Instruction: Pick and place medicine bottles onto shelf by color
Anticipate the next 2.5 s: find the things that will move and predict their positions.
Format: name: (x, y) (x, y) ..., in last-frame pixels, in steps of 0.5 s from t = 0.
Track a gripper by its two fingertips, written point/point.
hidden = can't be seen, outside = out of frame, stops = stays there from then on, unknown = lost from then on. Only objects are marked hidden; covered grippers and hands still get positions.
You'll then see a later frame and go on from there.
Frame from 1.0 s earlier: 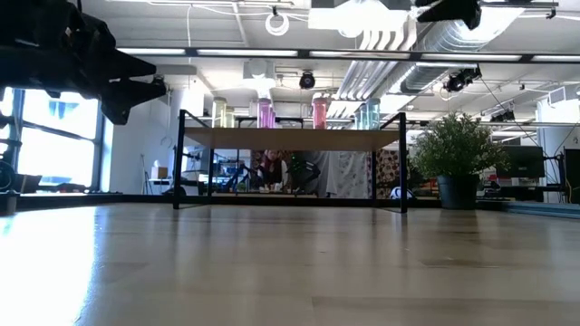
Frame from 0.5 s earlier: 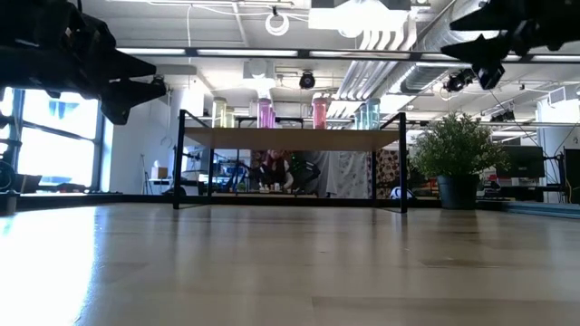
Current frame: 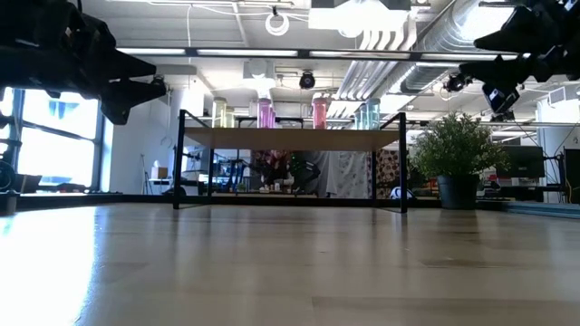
robot's right gripper: (472, 49)/(459, 70) (466, 82)/(457, 103) stops

